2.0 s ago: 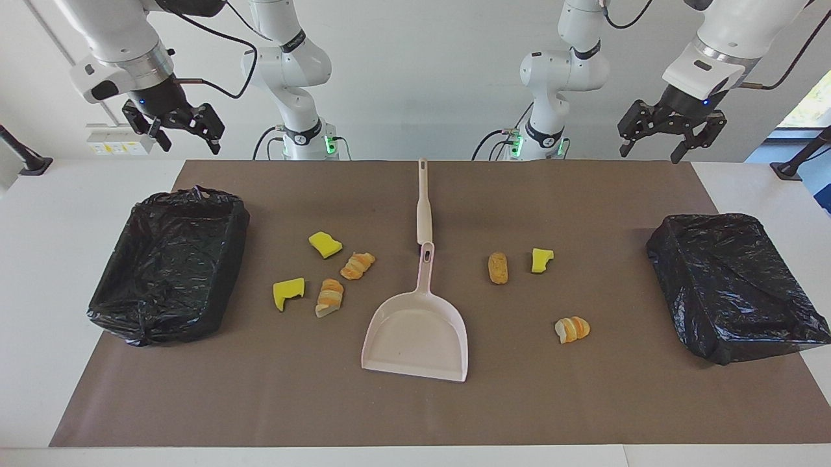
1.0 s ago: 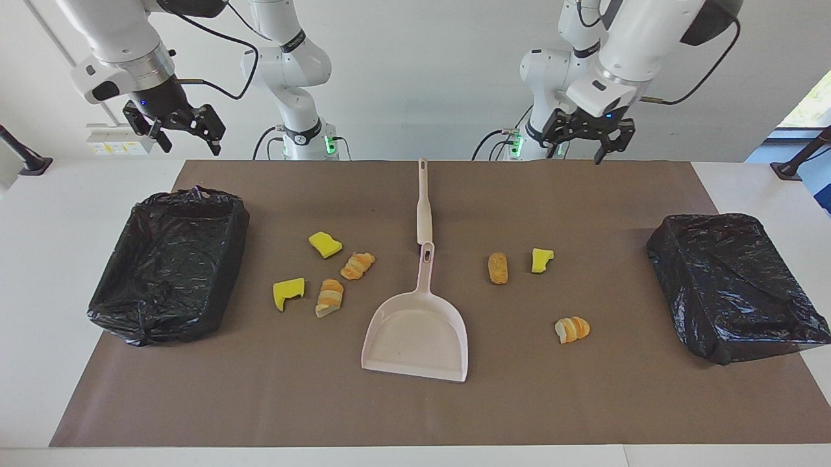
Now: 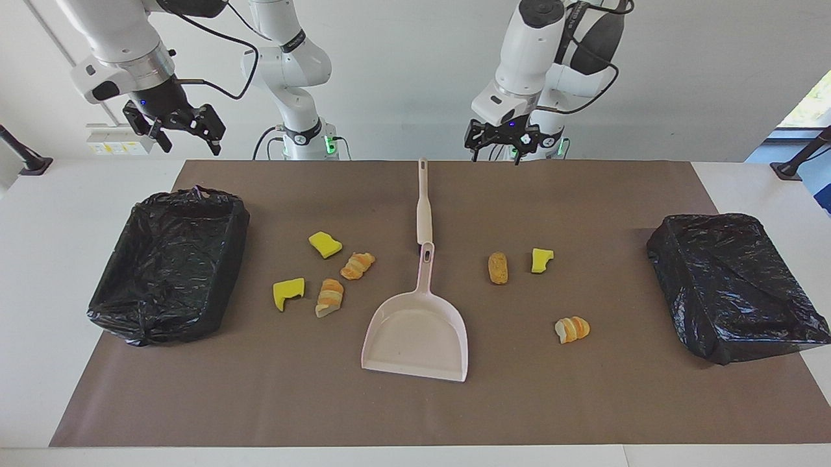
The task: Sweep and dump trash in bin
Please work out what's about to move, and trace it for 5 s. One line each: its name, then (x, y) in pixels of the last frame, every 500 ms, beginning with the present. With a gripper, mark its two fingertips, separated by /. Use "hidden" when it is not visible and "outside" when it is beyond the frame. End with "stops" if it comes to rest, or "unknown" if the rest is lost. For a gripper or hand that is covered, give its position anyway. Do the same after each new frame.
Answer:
beige hand brush: (423, 211) (423, 211) (424, 212) (439, 219) (485, 244) (508, 254) (567, 288) (605, 330) (608, 341) (595, 323) (579, 284)
brown bread roll: (497, 267) (497, 267) (497, 267) (498, 267) (517, 267) (530, 269) (539, 272) (540, 272) (540, 272) (538, 270) (531, 260)
striped croissant piece: (571, 330) (571, 330) (571, 330) (571, 330) (571, 330) (571, 330) (571, 330) (571, 330) (571, 329) (568, 319) (554, 284)
robot's left gripper: (418, 171)/(451, 172) (410, 180)/(440, 181) (414, 180)/(436, 181) (433, 186)/(441, 186) (474, 212)/(483, 210) (505, 219)/(514, 217) (556, 242)/(567, 243) (623, 292)/(634, 296) (639, 309)/(649, 316) (637, 300)/(645, 308) (615, 255)/(622, 262)
robot's right gripper: (171, 149)/(216, 152) (182, 161)/(225, 164) (202, 187)/(244, 190) (223, 199)/(264, 204) (256, 215)/(296, 222) (319, 238)/(356, 248) (378, 256)/(414, 265) (400, 261)/(436, 268) (407, 259)/(442, 265) (403, 263)/(437, 267) (415, 268)/(427, 270)

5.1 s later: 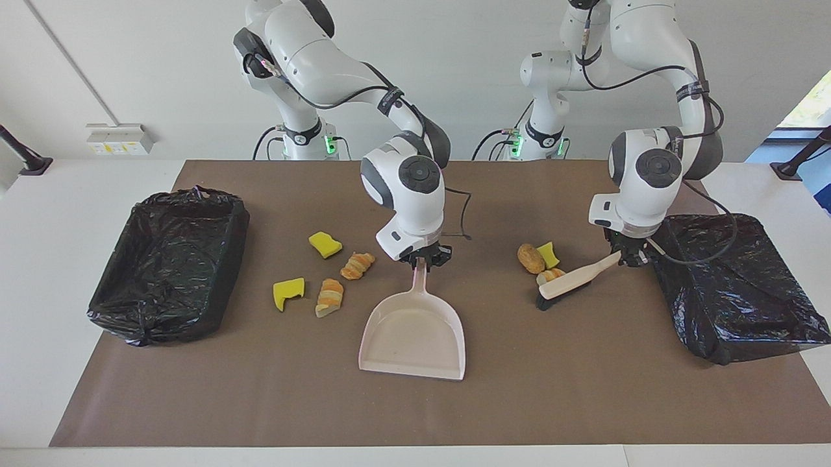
beige dustpan: (413, 330) (410, 300) (418, 259) (433, 242) (440, 239) (444, 240) stops
beige hand brush: (576, 279) (582, 255) (584, 236) (573, 234) (549, 235) (516, 233) (477, 217) (484, 223) (523, 267) (507, 263) (469, 236)
brown bread roll: (530, 258) (524, 251) (521, 246) (521, 246) (510, 245) (487, 244) (455, 246) (453, 247) (453, 249) (451, 248) (434, 243)
small yellow sponge piece: (547, 254) (544, 248) (541, 244) (541, 244) (528, 243) (500, 238) (459, 227) stops
striped croissant piece: (552, 279) (546, 272) (541, 267) (541, 267) (529, 270) (508, 275) (490, 278) (490, 278) (490, 278) (484, 275) (449, 261)
robot's left gripper: (611, 248)/(617, 255) (598, 215)/(607, 220) (591, 193)/(601, 194) (558, 194)/(567, 193) (534, 202)/(542, 201) (494, 194)/(503, 194) (466, 175)/(475, 176) (500, 194)/(510, 194) (515, 229)/(524, 230) (487, 208)/(496, 210) (465, 195)/(474, 196)
robot's right gripper: (414, 269)/(427, 270) (401, 244)/(414, 243) (370, 203)/(381, 197) (378, 212)/(384, 203) (384, 224)/(388, 215) (390, 226)/(393, 217) stops

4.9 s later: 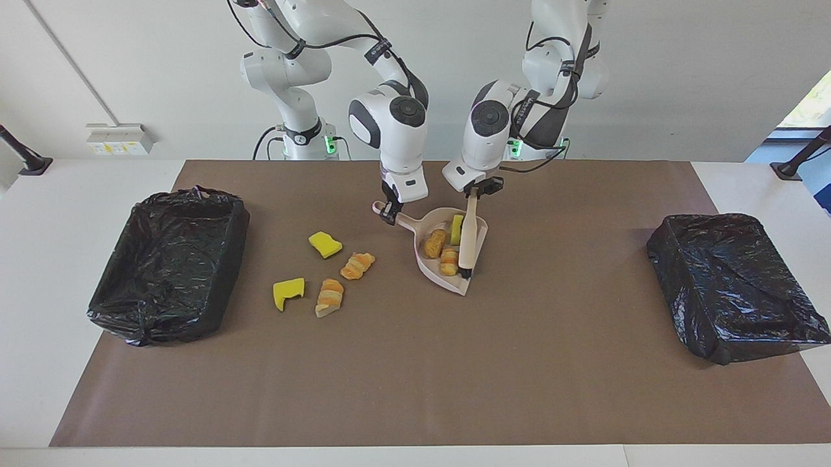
beige dustpan: (445, 245) (445, 245) (446, 246) (445, 249) (416, 244) (310, 231) (202, 199) (150, 189) (137, 222) (138, 235) (132, 231)
beige hand brush: (469, 236) (468, 235) (516, 229) (535, 227) (528, 226) (492, 208) (458, 187) (448, 180) stops
brown bread roll: (434, 243) (434, 243) (434, 243) (433, 245) (401, 242) (294, 232) (185, 199) (131, 188) (118, 218) (176, 232) (209, 221)
small yellow sponge piece: (457, 228) (455, 230) (472, 245) (472, 247) (443, 243) (332, 229) (222, 198) (170, 189) (160, 221) (198, 249) (210, 254)
striped croissant piece: (449, 261) (447, 261) (448, 261) (447, 265) (418, 262) (311, 250) (200, 216) (145, 205) (135, 236) (176, 265) (196, 276)
robot's left gripper: (467, 196)/(476, 197) (484, 191)/(493, 191) (509, 183)/(518, 182) (520, 186)/(529, 185) (514, 187)/(523, 186) (467, 170)/(476, 169) (436, 150)/(444, 150) (436, 154)/(444, 153) (439, 160)/(462, 160) (500, 176)/(537, 178) (593, 154)/(637, 157)
robot's right gripper: (391, 224)/(396, 216) (391, 224)/(396, 216) (391, 224)/(396, 216) (389, 225)/(395, 216) (330, 218)/(338, 208) (214, 217)/(223, 206) (111, 181)/(120, 172) (49, 180)/(59, 170) (54, 213)/(62, 202) (59, 221)/(65, 209) (41, 209)/(49, 197)

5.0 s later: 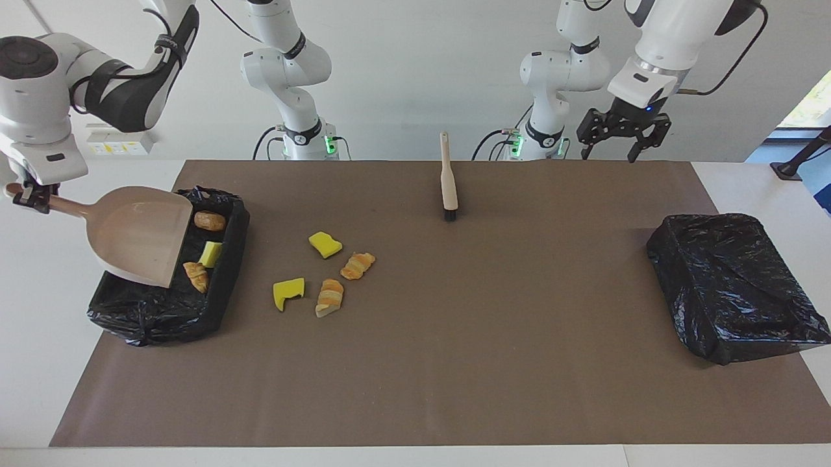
beige dustpan: (132, 231) (133, 220) (191, 253) (298, 295) (383, 315) (441, 321) (463, 321) stops
robot's left gripper: (593, 154)/(637, 157) (626, 144)/(673, 147) (627, 144)/(674, 147) (629, 147)/(677, 149) (632, 146)/(680, 148) (631, 146)/(679, 148) (631, 147)/(680, 149) (634, 150)/(683, 153) (636, 156)/(687, 159) (583, 187)/(631, 195) (484, 245)/(525, 251)
robot's right gripper: (41, 209)/(49, 197) (44, 187)/(54, 176) (120, 201)/(136, 193) (260, 227)/(275, 222) (376, 251)/(390, 249) (433, 259)/(446, 258) (452, 262)/(464, 262) (446, 263)/(468, 263) (440, 237)/(477, 236) (439, 163)/(474, 161) (432, 147)/(462, 145)

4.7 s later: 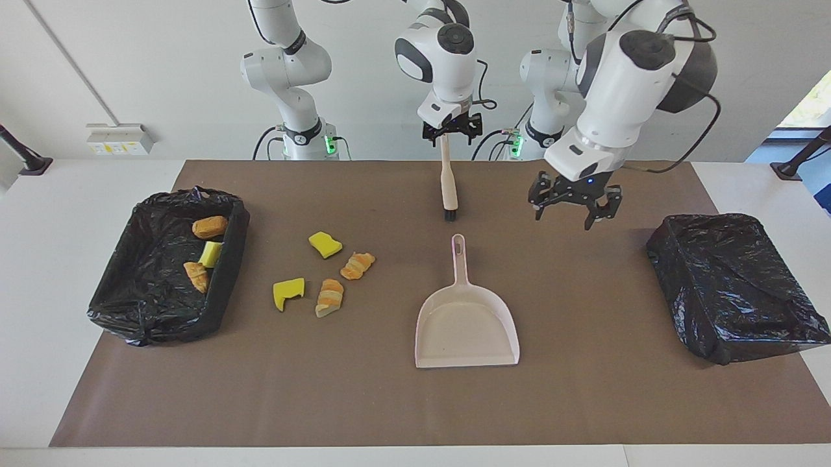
beige dustpan: (466, 322) (466, 322) (466, 322) (466, 322) (466, 322) (466, 323) (468, 314) (457, 290) (439, 269) (436, 260) (437, 259)
beige hand brush: (448, 182) (448, 182) (448, 182) (448, 182) (443, 181) (419, 173) (358, 191) (288, 252) (265, 283) (282, 282) (334, 268)
yellow sponge chunk: (325, 244) (325, 244) (325, 244) (325, 244) (325, 244) (325, 244) (325, 244) (325, 244) (325, 244) (325, 244) (340, 237)
L-shaped yellow sponge piece: (287, 292) (287, 292) (287, 292) (287, 292) (287, 292) (287, 292) (287, 292) (287, 292) (287, 292) (303, 285) (352, 271)
small orange croissant: (357, 265) (357, 265) (357, 265) (357, 265) (357, 265) (357, 265) (357, 265) (357, 265) (357, 265) (357, 265) (384, 254)
striped bread piece: (328, 297) (328, 297) (328, 297) (328, 297) (328, 297) (328, 297) (328, 297) (328, 297) (328, 297) (328, 297) (364, 290)
robot's left gripper: (538, 218)/(583, 227) (464, 257)/(503, 261) (452, 265)/(488, 267) (446, 266)/(481, 268) (449, 266)/(473, 267) (470, 268)/(482, 270) (500, 254)/(510, 262) (499, 249)/(506, 258) (484, 236)/(488, 246) stops
robot's right gripper: (436, 145)/(468, 143) (427, 152)/(456, 149) (430, 149)/(458, 146) (440, 151)/(449, 150) (432, 147)/(441, 147) (390, 128)/(399, 129) (333, 161)/(343, 162) (268, 221)/(278, 222) (255, 238)/(266, 238) (276, 238)/(286, 238) (321, 229)/(331, 228)

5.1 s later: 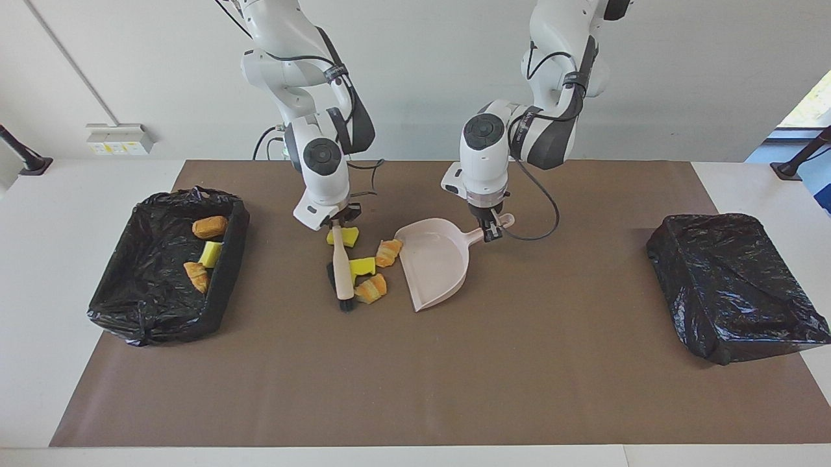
beige dustpan: (438, 259) (439, 259) (440, 259) (440, 255) (435, 243) (432, 236) (433, 234) (437, 238) (450, 247) (456, 248) (457, 249)
beige hand brush: (341, 266) (380, 251) (383, 237) (357, 216) (321, 205) (322, 212) (340, 223) (366, 225) (405, 222) (404, 218) (395, 213)
yellow sponge chunk: (343, 236) (347, 235) (347, 235) (347, 235) (347, 235) (350, 235) (358, 235) (386, 233) (431, 229) (427, 227) (423, 230)
L-shaped yellow sponge piece: (360, 269) (401, 257) (414, 256) (415, 253) (407, 241) (404, 233) (404, 231) (414, 234) (441, 239) (437, 234) (431, 238)
small orange croissant: (388, 252) (427, 242) (437, 245) (439, 243) (434, 232) (431, 225) (432, 223) (438, 228) (453, 238) stops
striped bread piece: (370, 289) (407, 280) (437, 279) (448, 275) (441, 263) (438, 255) (438, 253) (442, 256) (455, 265) (461, 267) (462, 268)
robot's left gripper: (484, 231)/(488, 240) (485, 232)/(490, 241) (487, 232)/(491, 242) (488, 230)/(492, 239) (480, 219)/(483, 228) (477, 211)/(481, 221) (479, 212)/(482, 221) (485, 217)/(489, 226) (496, 225)/(500, 234) (505, 229)/(508, 238) (505, 229)/(509, 239)
robot's right gripper: (330, 227)/(339, 226) (376, 212)/(385, 210) (393, 200)/(402, 198) (347, 171)/(357, 171) (314, 159)/(323, 159) (323, 171)/(332, 172) (353, 188)/(361, 188) (398, 186)/(406, 185) (407, 186)/(415, 184) (394, 183)/(402, 181) (378, 178)/(387, 176)

